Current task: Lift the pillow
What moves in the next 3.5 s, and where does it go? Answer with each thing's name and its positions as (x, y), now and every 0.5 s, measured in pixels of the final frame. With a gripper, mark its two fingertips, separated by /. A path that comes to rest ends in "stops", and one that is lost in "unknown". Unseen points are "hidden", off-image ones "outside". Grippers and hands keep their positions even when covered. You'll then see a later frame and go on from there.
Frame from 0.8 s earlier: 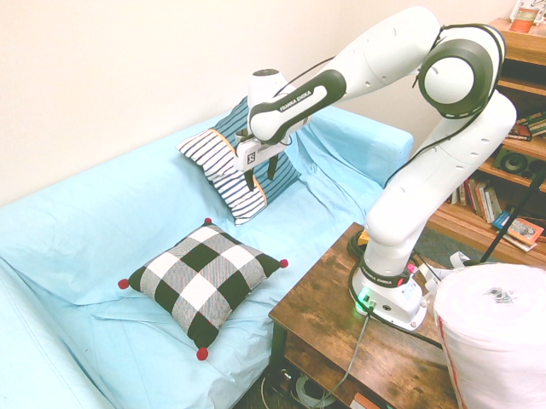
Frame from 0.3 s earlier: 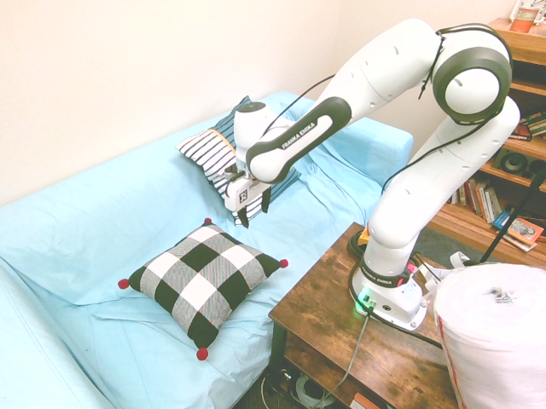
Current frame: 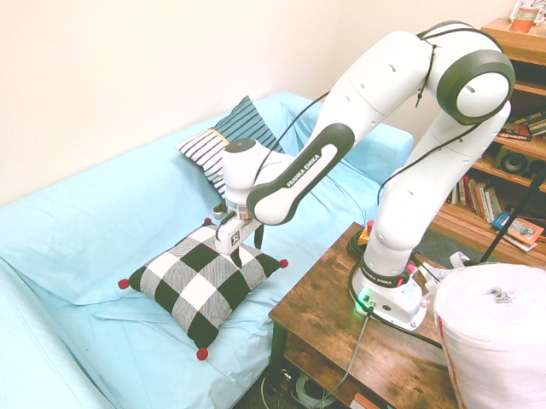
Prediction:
black and white checkered pillow: (201, 279) (201, 279) (201, 279) (201, 279) (193, 270) (183, 259) (165, 244) (146, 230)
robot gripper: (240, 267)/(258, 249) (241, 307)/(259, 288) (258, 317)/(275, 297) (252, 319)/(269, 299) (224, 294)/(244, 277) (196, 268)/(219, 253) (172, 237)/(195, 223) (147, 205)/(172, 193)

